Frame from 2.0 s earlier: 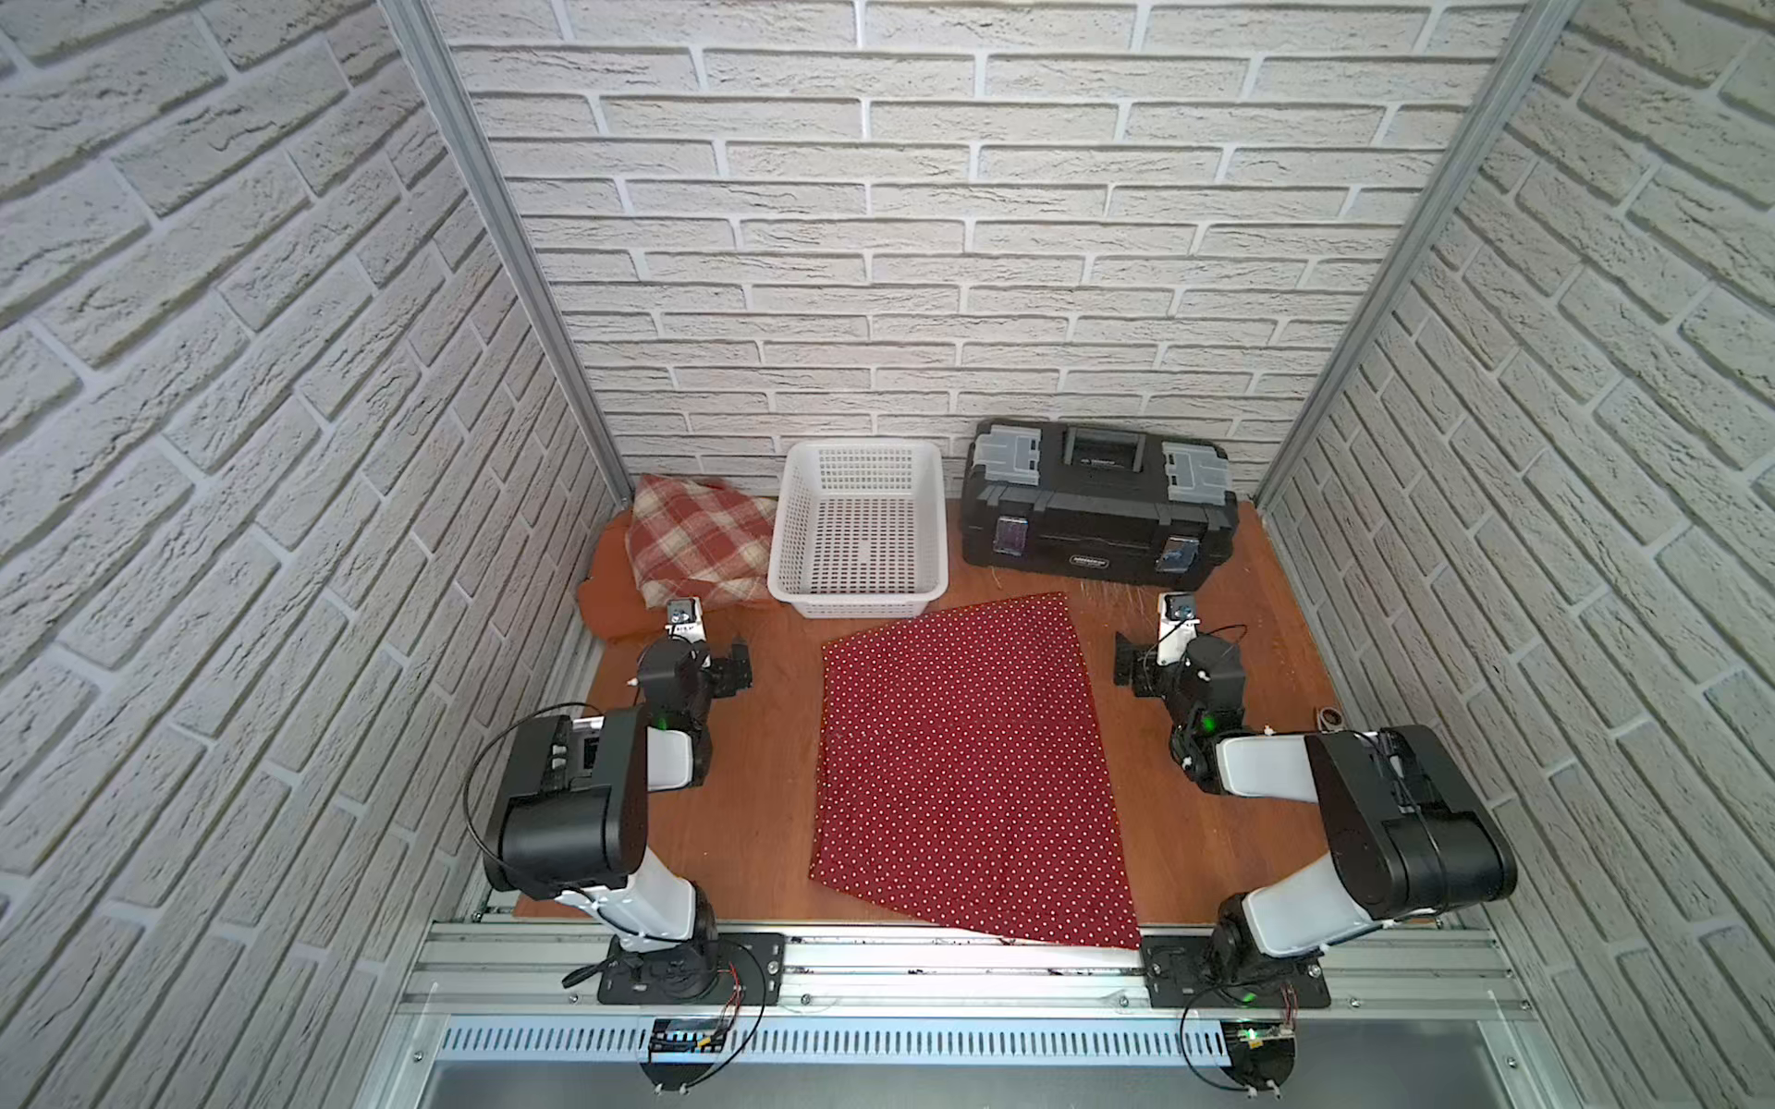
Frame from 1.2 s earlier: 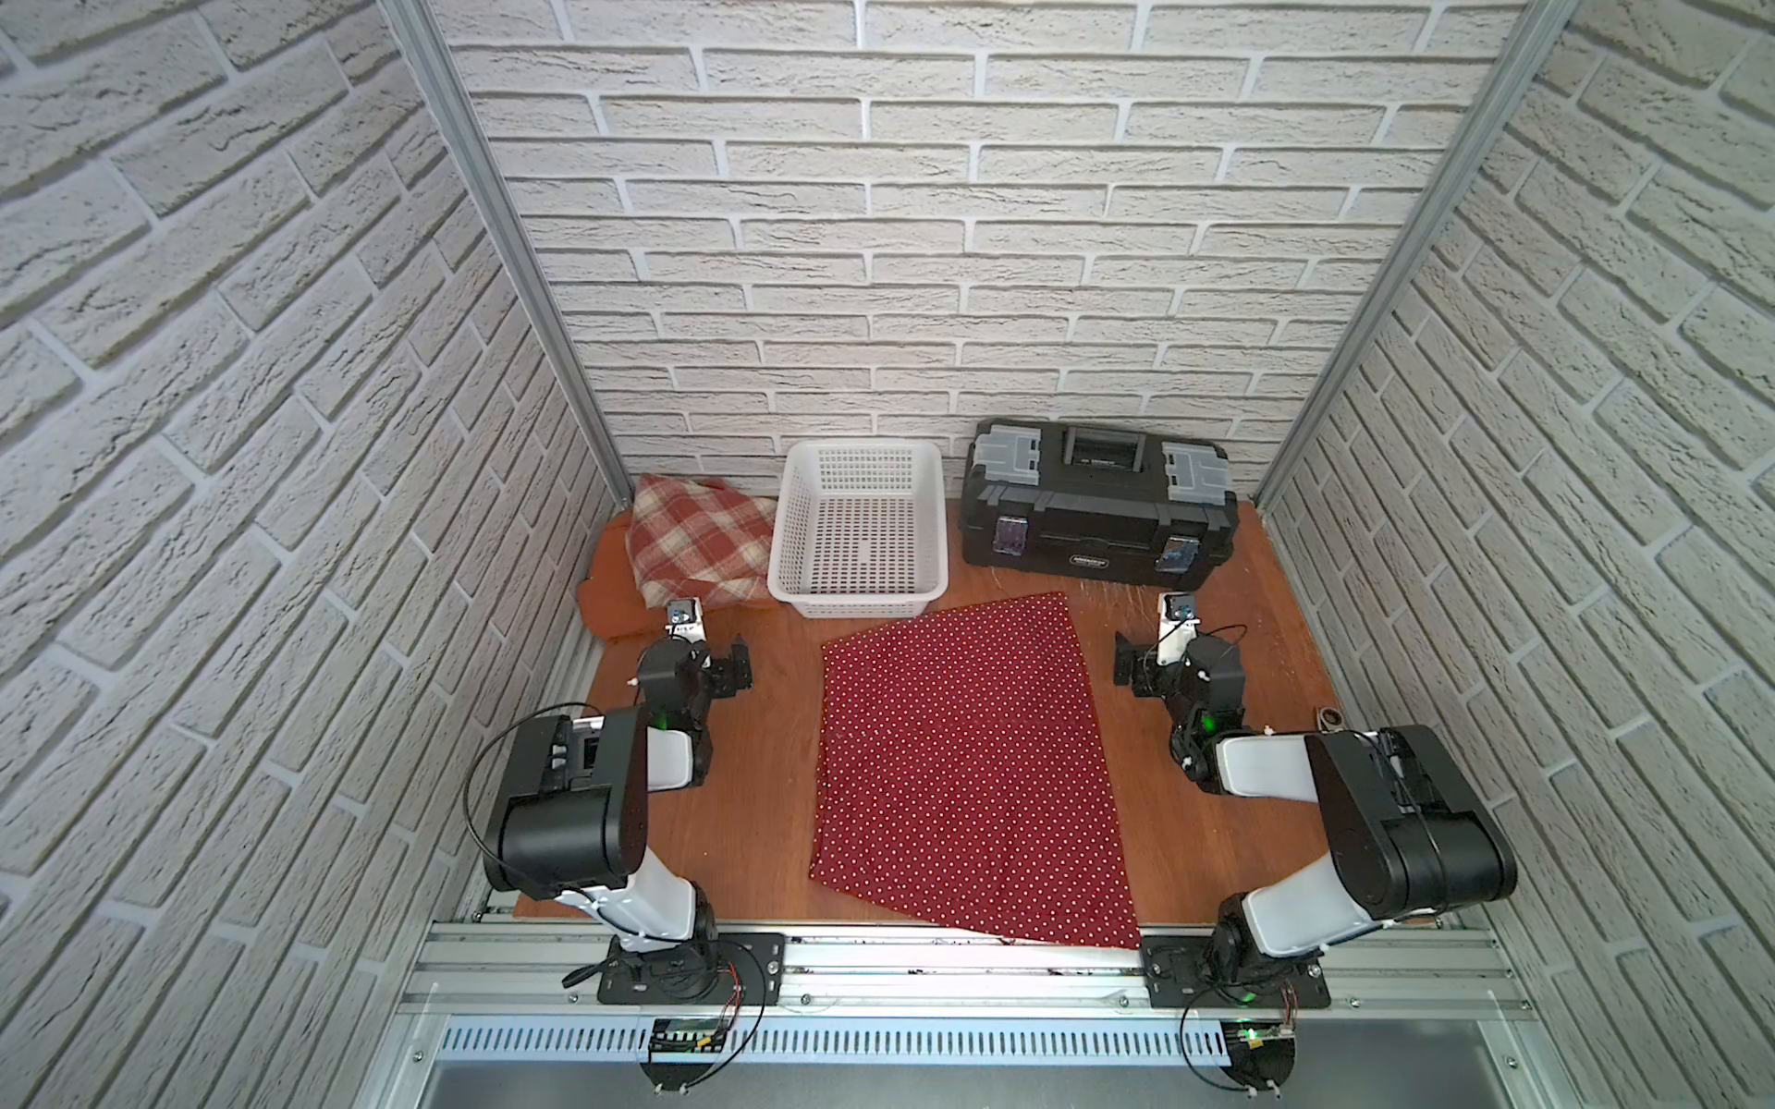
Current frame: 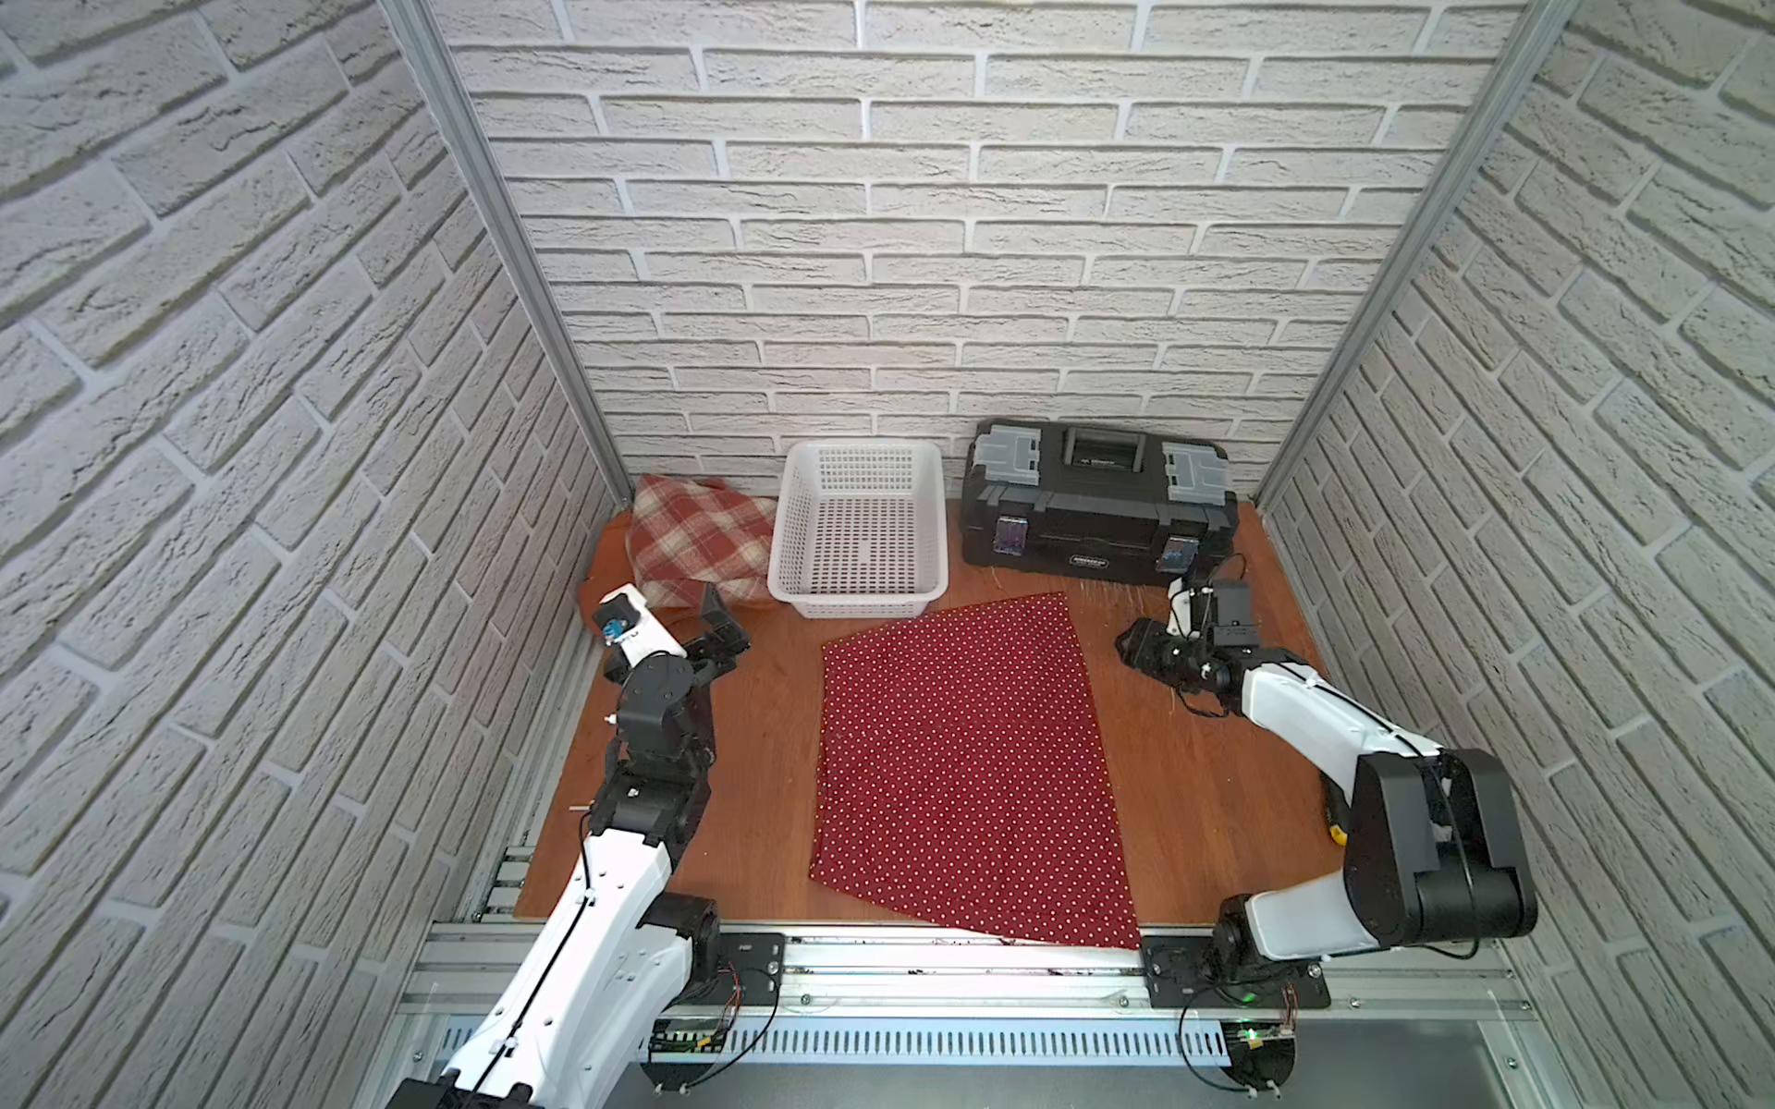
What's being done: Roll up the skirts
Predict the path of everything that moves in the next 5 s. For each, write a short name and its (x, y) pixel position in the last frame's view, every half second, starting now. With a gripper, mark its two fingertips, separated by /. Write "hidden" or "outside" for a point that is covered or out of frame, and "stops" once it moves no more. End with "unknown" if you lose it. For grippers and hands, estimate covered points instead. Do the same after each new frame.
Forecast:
red polka-dot skirt: (971, 771) (971, 771) (975, 757) (976, 739) stops
robot's left gripper: (642, 622)/(711, 587) (806, 714)/(807, 713) (865, 719)/(866, 718) (842, 715)/(843, 714) (789, 743)/(816, 722) (796, 828)/(828, 806) (808, 840)/(836, 819) (816, 827)/(822, 822) (819, 819)/(820, 818) (817, 814)/(819, 813) (810, 834)/(843, 813)
robot's right gripper: (1114, 640)/(1143, 654) (1058, 730)/(1059, 730) (1053, 724)/(1054, 724) (1061, 687)/(1063, 687) (1074, 697)/(1087, 698) (1103, 798)/(1132, 804) (1114, 831)/(1146, 841) (1109, 871)/(1141, 884) (1122, 896)/(1132, 900) (1128, 884)/(1129, 885) (1126, 883)/(1128, 883)

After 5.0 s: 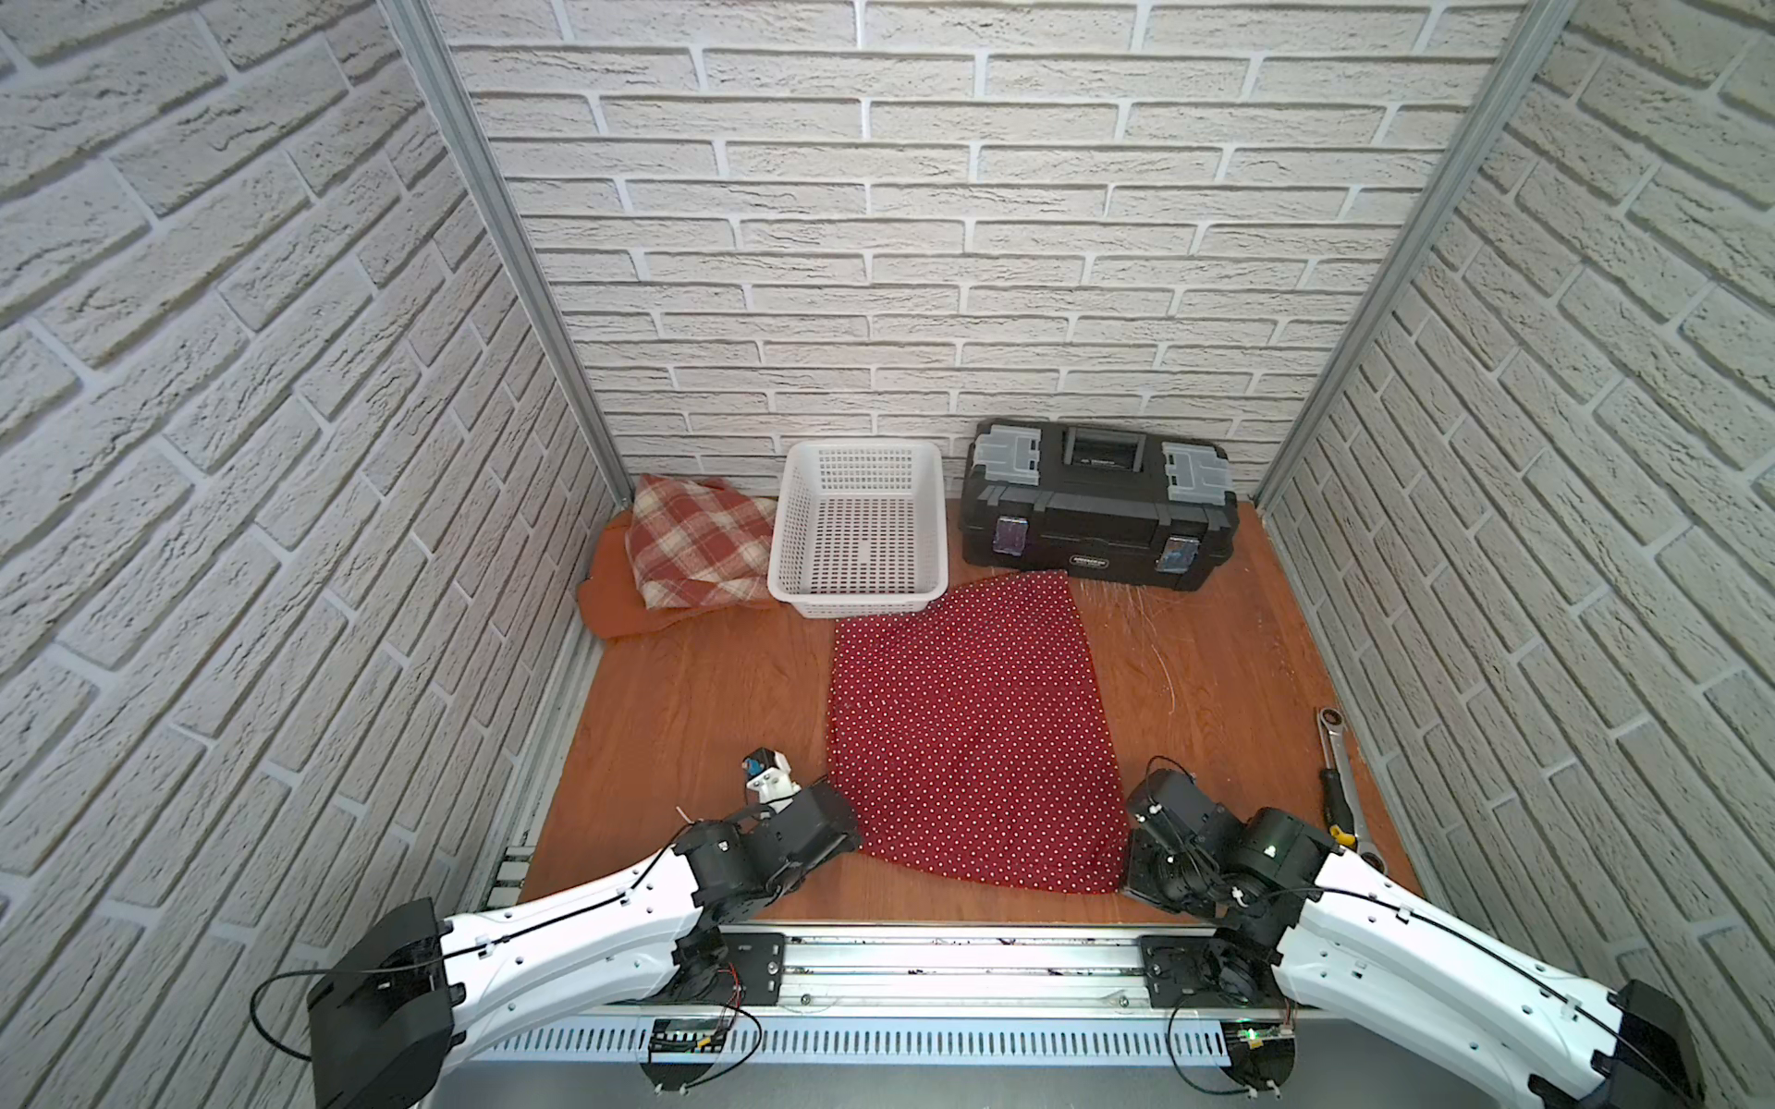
red polka-dot skirt: (976, 735) (976, 735) (973, 729) (962, 693) (973, 668) (972, 664) (972, 660) (971, 657) (971, 657) (973, 669) (984, 727)
robot's left gripper: (810, 834)/(843, 813) (838, 823)/(840, 822) (831, 807)/(834, 806) (832, 746)/(835, 744) (835, 677)/(837, 676) (842, 637)/(844, 635) (837, 627)/(846, 620) (819, 641)/(848, 621) (807, 705)/(840, 684) (836, 687)/(837, 686) (838, 763)/(839, 762)
robot's right gripper: (1126, 883)/(1128, 883) (1125, 881)/(1127, 882) (1122, 852)/(1124, 852) (1086, 741)/(1087, 741) (1078, 648)/(1079, 648) (1062, 623)/(1063, 623) (1061, 601)/(1062, 601) (1051, 594)/(1077, 601) (1075, 684)/(1112, 693) (1075, 700)/(1077, 701) (1107, 757)/(1109, 758)

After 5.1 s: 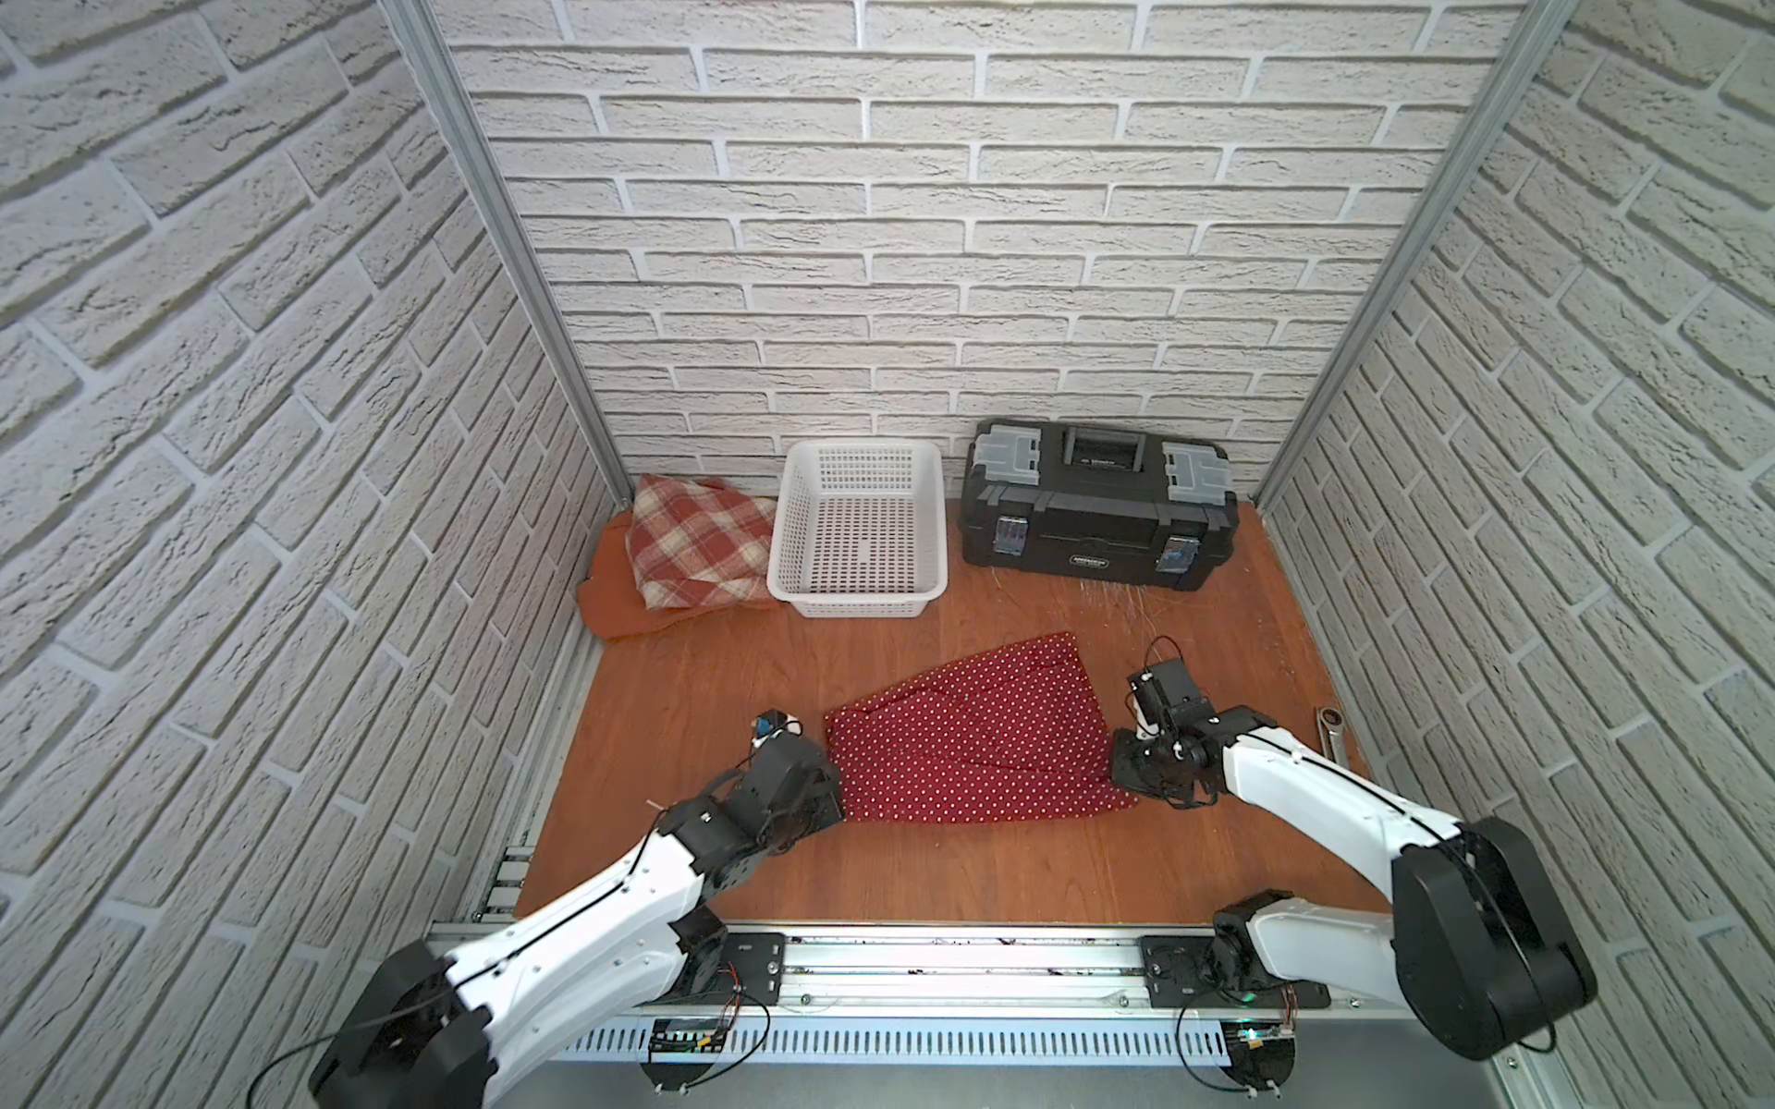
robot's left gripper: (829, 791)/(835, 788) (759, 799)/(819, 764) (799, 729)/(849, 709) (835, 711)/(837, 711) (833, 718)/(835, 718) (825, 722)/(826, 721) (823, 727)/(824, 726) (814, 730)/(815, 730) (809, 718)/(811, 717) (804, 706)/(813, 703) (764, 688)/(818, 668)
robot's right gripper: (1115, 774)/(1126, 777) (1101, 717)/(1130, 724) (1052, 676)/(1074, 679) (1056, 678)/(1057, 678) (1065, 668)/(1065, 668) (1047, 680)/(1074, 683) (1054, 678)/(1055, 678) (1077, 654)/(1078, 654) (1072, 647)/(1073, 647) (1059, 645)/(1066, 646) (1056, 643)/(1082, 645)

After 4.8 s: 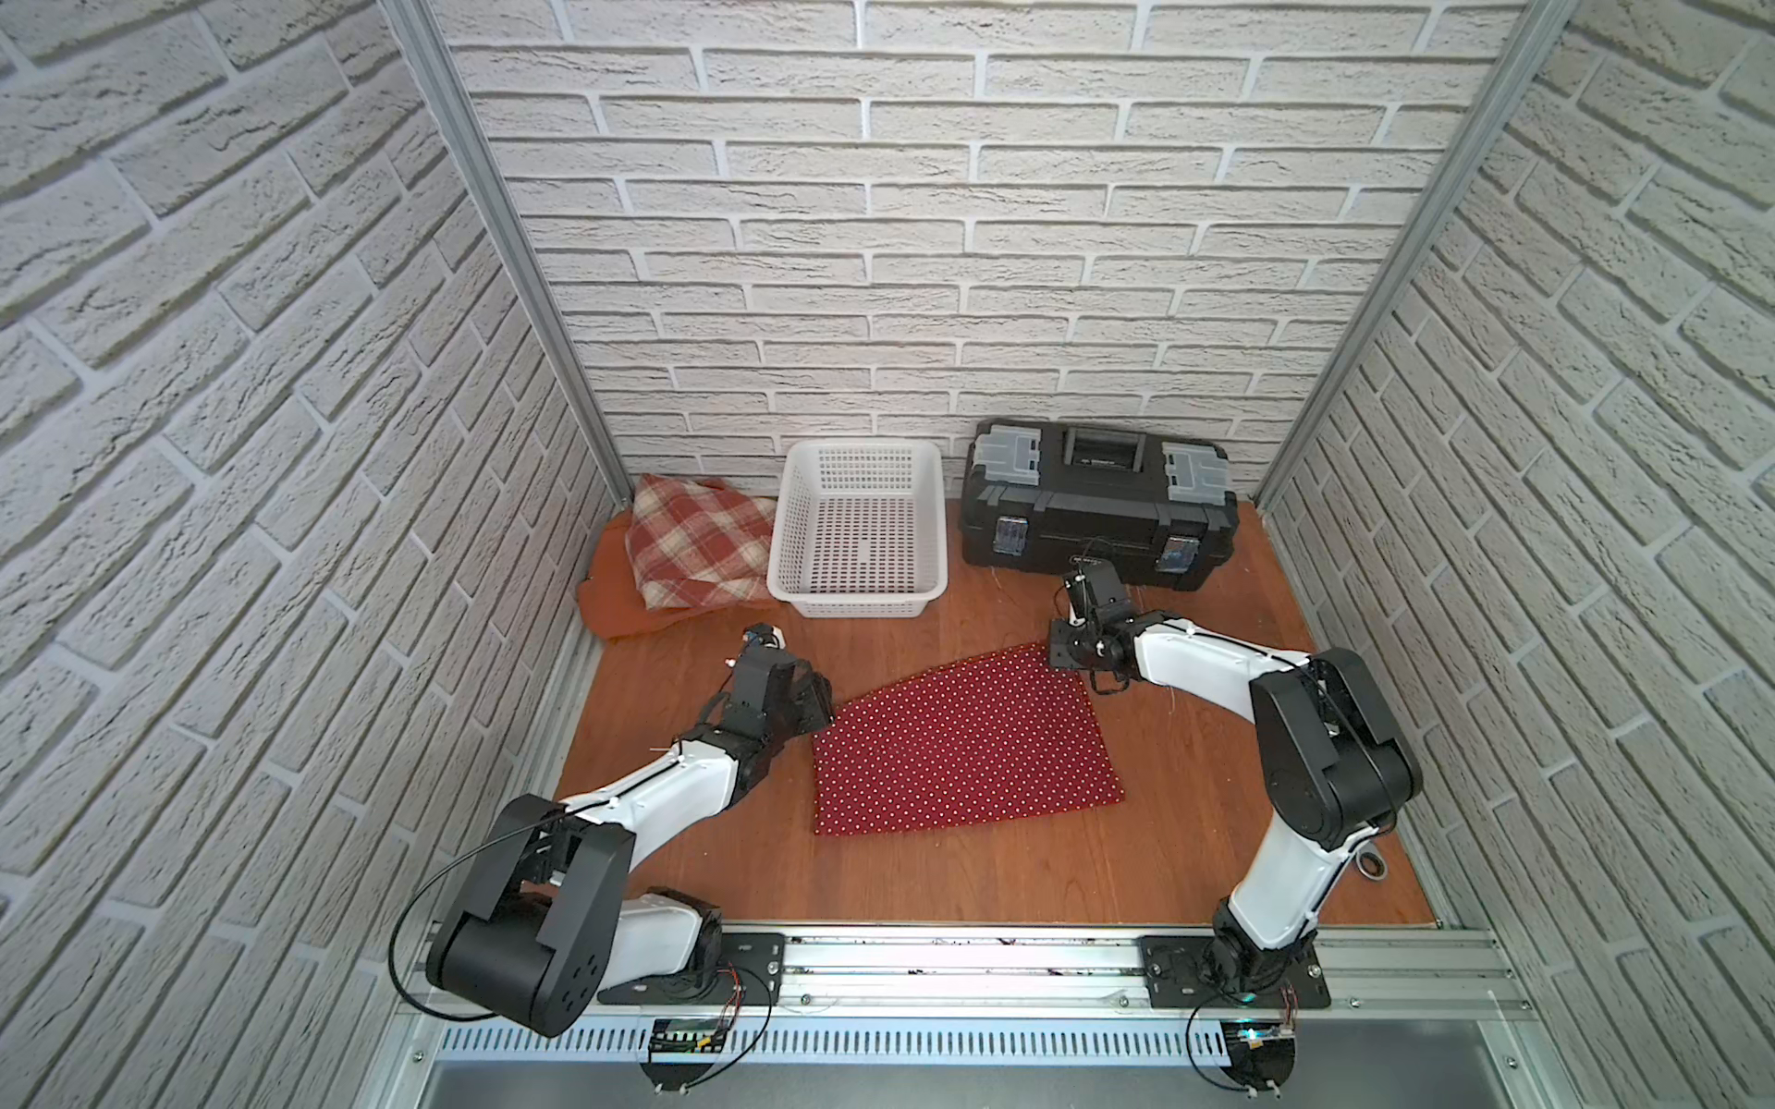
red polka-dot skirt: (973, 746) (973, 746) (976, 743) (995, 728) (1014, 714) (1025, 723) stops
robot's left gripper: (788, 697)/(826, 685) (737, 691)/(781, 665) (789, 681)/(790, 680) (839, 677)/(847, 674) (900, 711)/(902, 710) (915, 762)/(917, 762) (876, 750)/(914, 746) (894, 778)/(925, 779) (923, 780)/(926, 781) (944, 766)/(948, 765) (941, 765)/(945, 764)
robot's right gripper: (1053, 644)/(1074, 646) (1043, 681)/(1046, 681) (1044, 759)/(1045, 759) (1066, 733)/(1067, 733) (1083, 692)/(1084, 692) (1089, 678)/(1092, 678) (1077, 680)/(1091, 679) (1077, 682)/(1091, 682) (1076, 683)/(1090, 682) (1042, 731)/(1076, 722) (958, 868)/(1000, 818)

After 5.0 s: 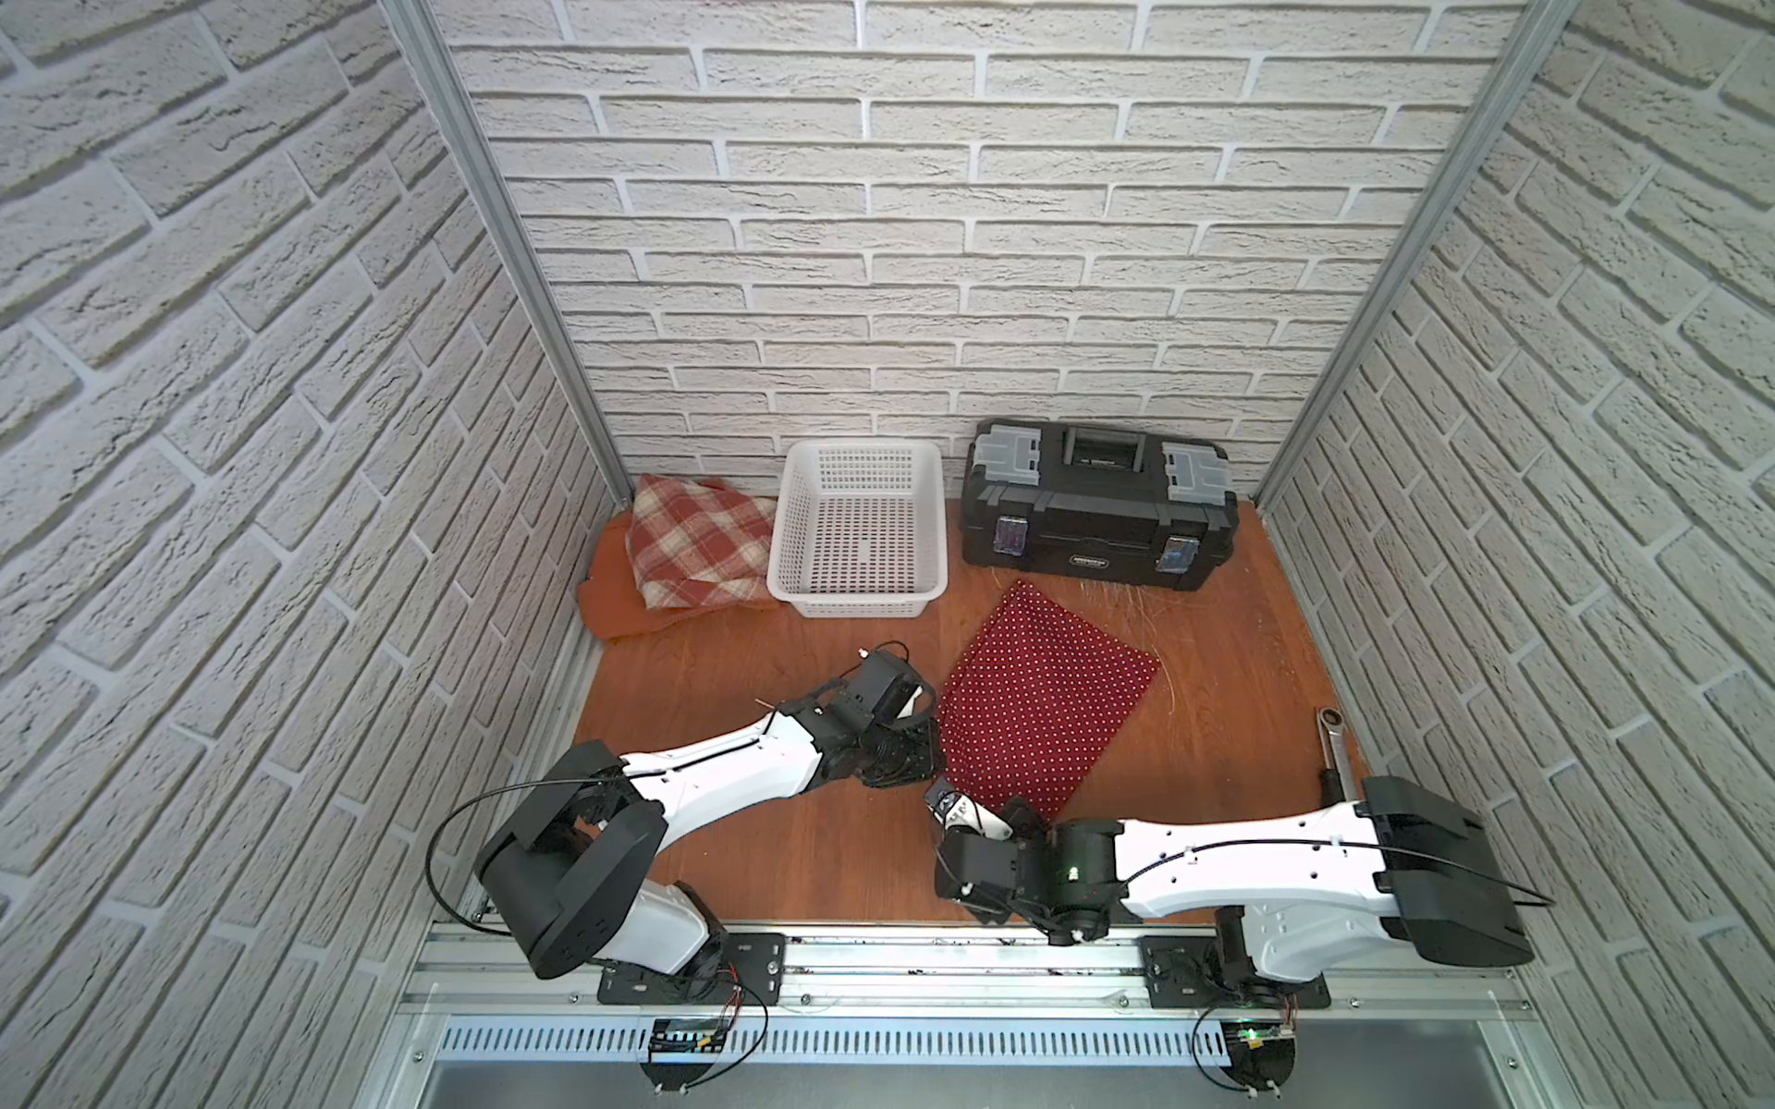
robot's left gripper: (941, 765)/(945, 764) (940, 764)/(944, 763) (931, 757)/(935, 755) (928, 747)/(931, 745) (933, 771)/(937, 769) (928, 821)/(932, 820) (926, 824)/(930, 823) (927, 823)/(931, 821) (938, 804)/(941, 802) (941, 792)/(944, 789) (928, 803)/(931, 800)
robot's right gripper: (958, 868)/(1000, 818) (935, 854)/(979, 803) (934, 843)/(977, 796) (945, 827)/(978, 791) (952, 869)/(987, 821) (1000, 859)/(1047, 821) (996, 882)/(1039, 834) (974, 886)/(1013, 830) (959, 888)/(997, 829) (962, 863)/(1004, 810) (975, 835)/(992, 813)

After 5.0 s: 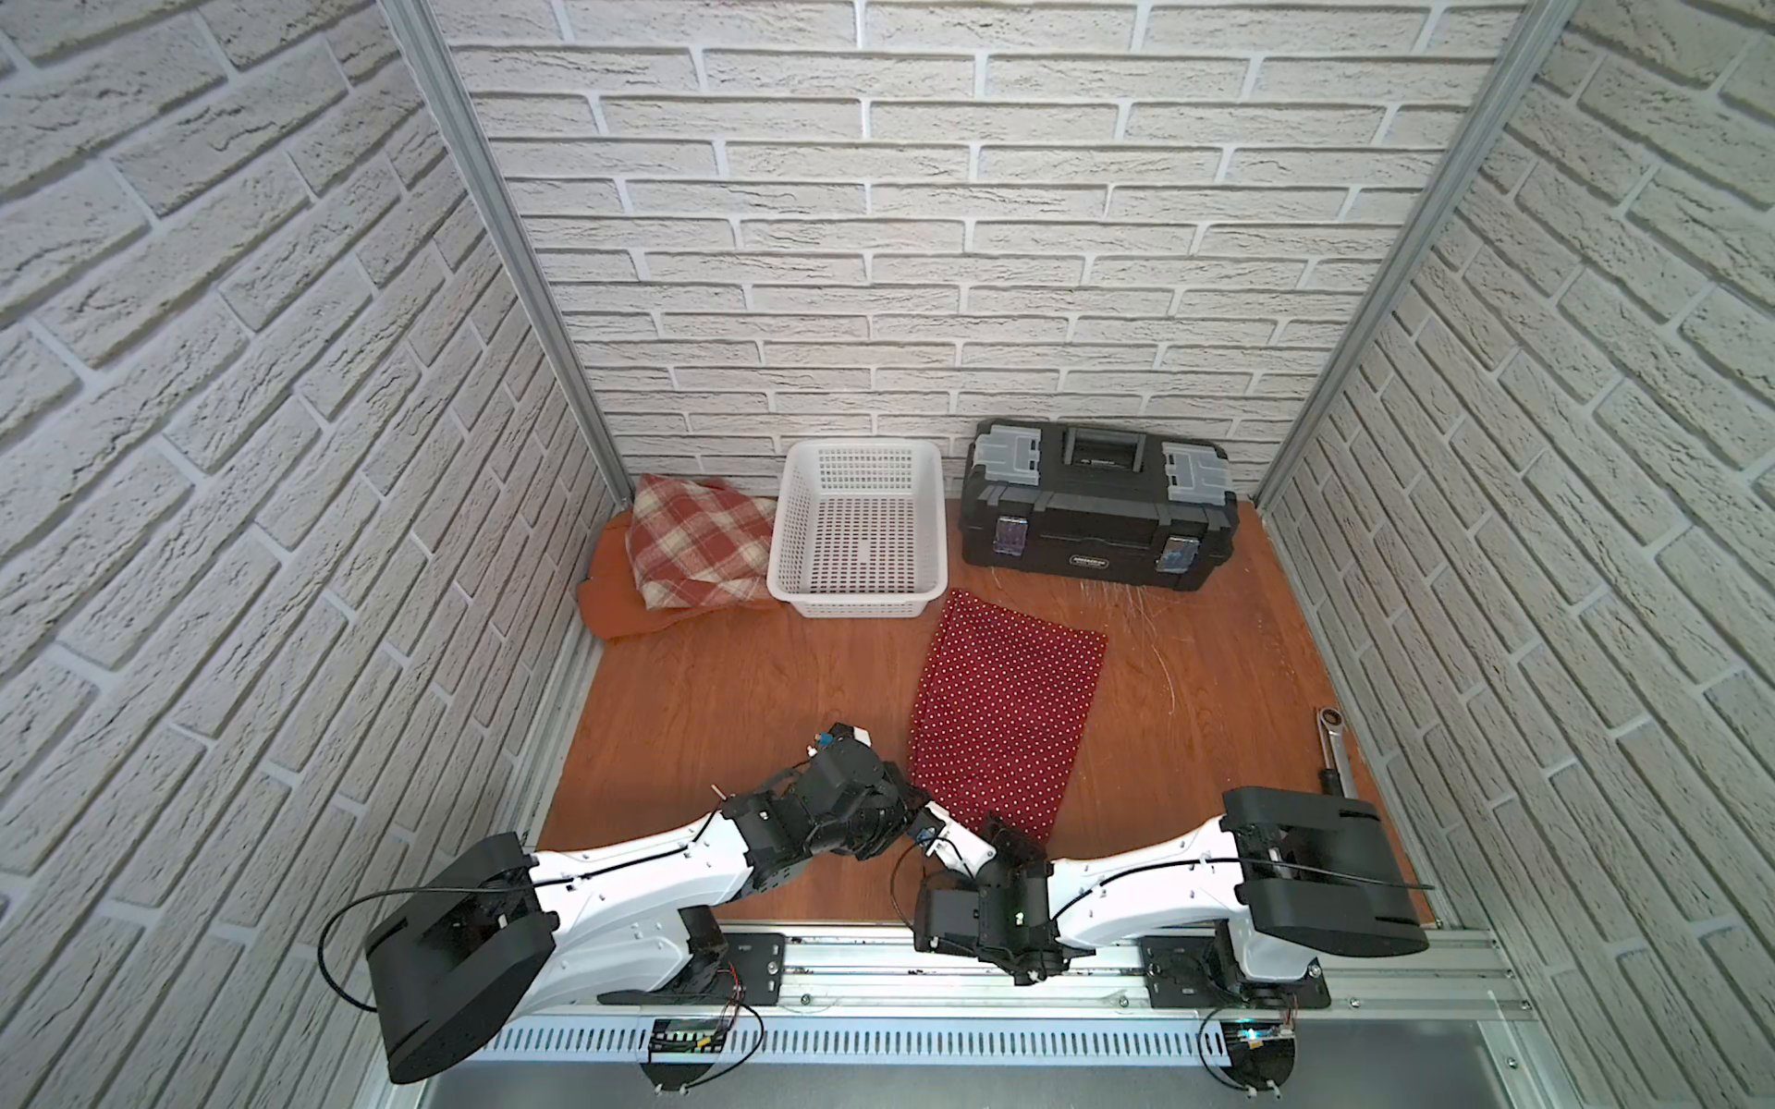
robot's left gripper: (927, 803)/(930, 800) (870, 816)/(909, 769) (803, 806)/(844, 759) (821, 805)/(871, 768) (846, 789)/(889, 769) (861, 765)/(901, 753) (890, 749)/(892, 749) stops
robot's right gripper: (976, 835)/(991, 815) (961, 837)/(964, 833) (946, 846)/(947, 842) (940, 816)/(942, 814) (934, 803)/(936, 802) (935, 802)/(937, 802) (937, 800)/(950, 797) (970, 799)/(991, 787) (961, 845)/(983, 809) (935, 841)/(955, 797) (937, 812)/(955, 773)

